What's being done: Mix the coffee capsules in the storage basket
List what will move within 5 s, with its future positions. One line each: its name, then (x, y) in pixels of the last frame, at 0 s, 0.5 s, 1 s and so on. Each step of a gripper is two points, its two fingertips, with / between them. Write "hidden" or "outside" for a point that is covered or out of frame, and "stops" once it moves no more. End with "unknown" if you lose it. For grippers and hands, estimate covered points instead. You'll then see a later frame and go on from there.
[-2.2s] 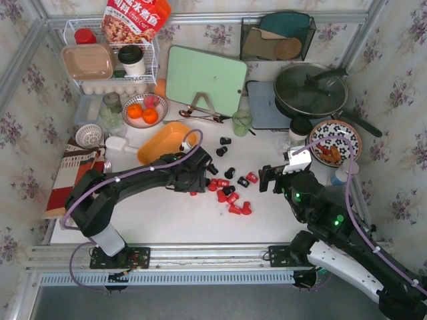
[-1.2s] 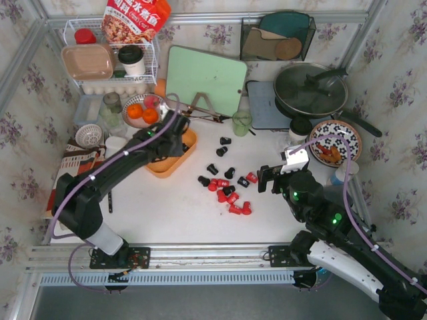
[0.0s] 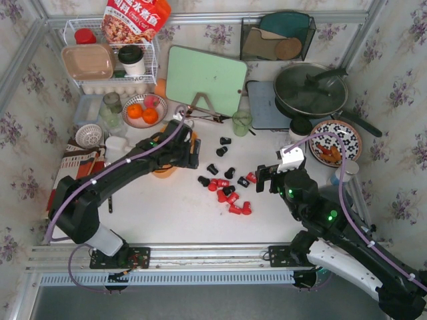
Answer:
black coffee capsule: (204, 181) (204, 181) (204, 181) (204, 181) (204, 181) hidden hidden (155, 169) stops
robot's left gripper: (181, 161)/(198, 164) (193, 176)/(208, 180) (193, 180)/(208, 185) (197, 178)/(211, 183) (200, 178)/(210, 181) (171, 150)/(182, 152) (149, 161)/(165, 160) (150, 165)/(172, 163) (140, 172)/(163, 175) (132, 174)/(155, 177) (131, 174)/(154, 177)
robot's right gripper: (257, 171)/(282, 165) (256, 171)/(282, 165) (256, 171)/(282, 165) (255, 172)/(281, 165) (255, 172)/(281, 165) (254, 172)/(280, 166) (249, 173)/(275, 166) (241, 180)/(264, 173) (235, 188)/(253, 183) (226, 197)/(242, 193) (227, 198)/(241, 195)

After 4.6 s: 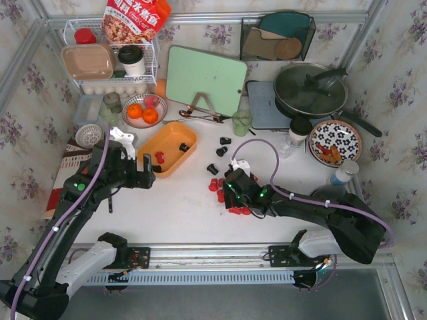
robot's right gripper: (226, 200)/(243, 195) (227, 198)/(241, 196) (228, 197)/(238, 196) (220, 183)/(229, 182) (175, 147)/(184, 144) (161, 149)/(177, 142) (179, 152)/(197, 145) (204, 167)/(221, 160) (217, 184)/(234, 173) (226, 211)/(233, 190) (232, 221)/(234, 200)

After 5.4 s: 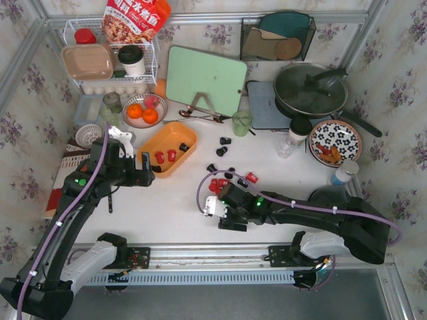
robot's left gripper: (131, 174)/(154, 176) (131, 174)/(154, 176) (131, 174)/(154, 176) (130, 174)/(154, 176) (127, 173)/(151, 174) (124, 172)/(148, 173) (124, 172)/(149, 173) (128, 175)/(152, 174) (152, 179)/(174, 180) (181, 178)/(201, 182) (203, 179)/(218, 183)
robot's right gripper: (235, 223)/(236, 204) (234, 222)/(234, 207) (232, 217)/(233, 208) (221, 207)/(222, 199) (180, 174)/(183, 166) (164, 163)/(170, 155) (164, 160)/(179, 147) (208, 149)/(232, 138) (255, 155)/(284, 148) (258, 170)/(284, 162) (257, 174)/(283, 165)

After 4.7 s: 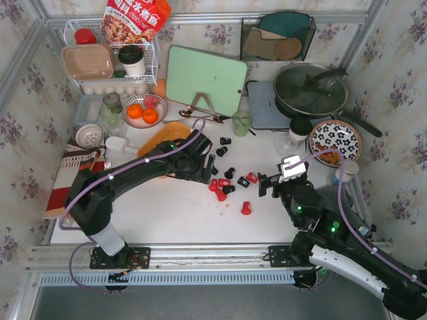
red coffee capsule: (213, 185) (212, 184) (211, 183) (205, 179) (175, 159) (162, 148) (167, 147) (162, 147) stops
robot's left gripper: (191, 179)/(209, 183) (205, 180)/(218, 184) (208, 183)/(218, 185) (207, 184)/(214, 186) (175, 152)/(183, 153) (159, 149)/(167, 149) (161, 150)/(173, 149) (160, 146)/(179, 145) (159, 140)/(179, 139) (154, 149)/(177, 150) (149, 172)/(171, 174)
robot's right gripper: (259, 172)/(285, 164) (257, 174)/(283, 165) (257, 174)/(283, 165) (257, 175)/(283, 166) (257, 175)/(283, 166) (262, 172)/(288, 165) (264, 171)/(291, 165) (263, 171)/(290, 165) (262, 172)/(289, 165) (257, 168)/(284, 162) (238, 178)/(262, 172)

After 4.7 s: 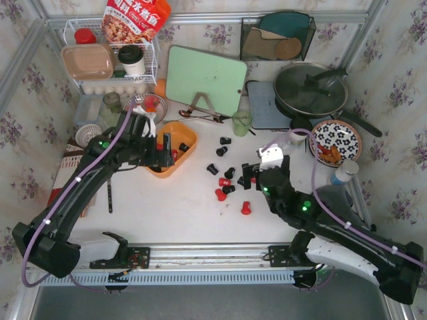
red coffee capsule: (246, 208) (246, 208) (246, 208) (244, 207) (233, 199) hidden (177, 156) (179, 155) (179, 155) hidden hidden
robot's left gripper: (151, 161)/(174, 163) (150, 176)/(172, 178) (147, 174)/(169, 177) (139, 175)/(162, 180) (137, 175)/(160, 181) (134, 174)/(157, 179) (134, 174)/(158, 179) (131, 174)/(155, 176) (145, 177)/(166, 177) (180, 173)/(201, 177) (205, 167)/(219, 169)
robot's right gripper: (247, 169)/(273, 164) (231, 183)/(253, 178) (238, 197)/(253, 195) (241, 203)/(246, 202) (215, 179)/(220, 178) (169, 141)/(173, 139) (166, 138)/(184, 131) (198, 141)/(222, 134) (249, 157)/(276, 152) (258, 165)/(285, 161) (260, 171)/(286, 166)

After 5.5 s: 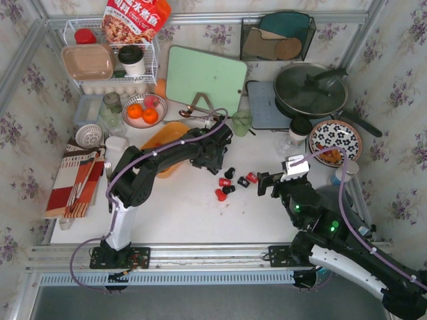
black coffee capsule: (212, 169) (213, 168) (212, 167) (210, 165) (210, 163) hidden hidden (169, 165) hidden hidden hidden
robot's left gripper: (202, 167)/(216, 169) (204, 167)/(218, 169) (206, 171)/(214, 172) (204, 166)/(213, 168) (207, 161)/(216, 164) (207, 162)/(212, 164) (184, 146)/(190, 148) (155, 157)/(166, 158) (160, 159)/(174, 159) (185, 179)/(198, 179) (203, 194)/(216, 190)

